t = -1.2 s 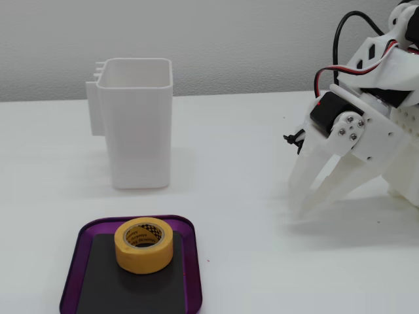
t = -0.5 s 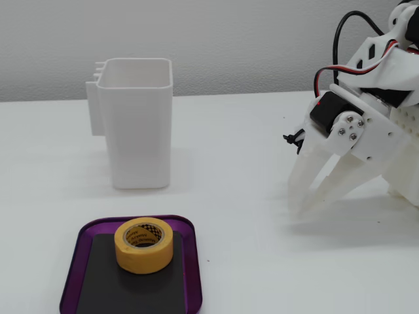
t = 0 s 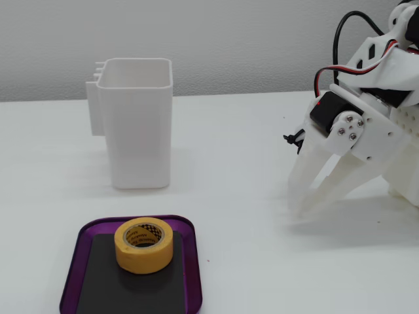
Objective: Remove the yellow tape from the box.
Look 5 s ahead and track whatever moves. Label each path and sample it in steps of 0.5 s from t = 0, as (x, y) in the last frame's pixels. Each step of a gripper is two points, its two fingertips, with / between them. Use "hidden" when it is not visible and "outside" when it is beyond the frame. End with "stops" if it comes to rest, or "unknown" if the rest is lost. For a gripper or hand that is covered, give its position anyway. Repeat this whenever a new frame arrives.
yellow tape roll: (144, 245) (144, 245) (144, 245) (144, 245) (144, 245) (144, 245) (144, 245) (146, 245) (137, 217) (144, 88) (216, 134)
white robot gripper: (292, 209)/(300, 217) (282, 185)/(290, 193) (240, 172)/(262, 175) (180, 207)/(222, 203) (160, 227)/(201, 222) (145, 232)/(185, 228) (140, 233)/(180, 230) (146, 242)/(185, 239) (147, 217)/(170, 223) (154, 94)/(174, 107) (225, 138)/(242, 150)

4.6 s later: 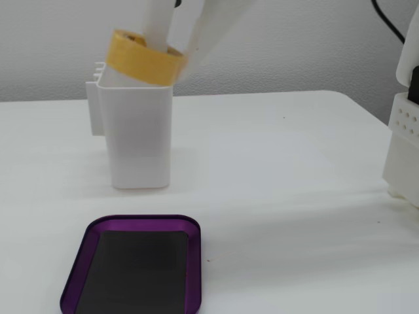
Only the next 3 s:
yellow tape roll: (146, 58) (234, 153) (274, 220) (276, 239) stops
white robot gripper: (156, 65)/(175, 80) (242, 157)/(259, 168) (283, 217)/(300, 224) (272, 204)/(303, 209) (258, 181)/(294, 196) (262, 183)/(292, 201) (280, 190)/(295, 203)

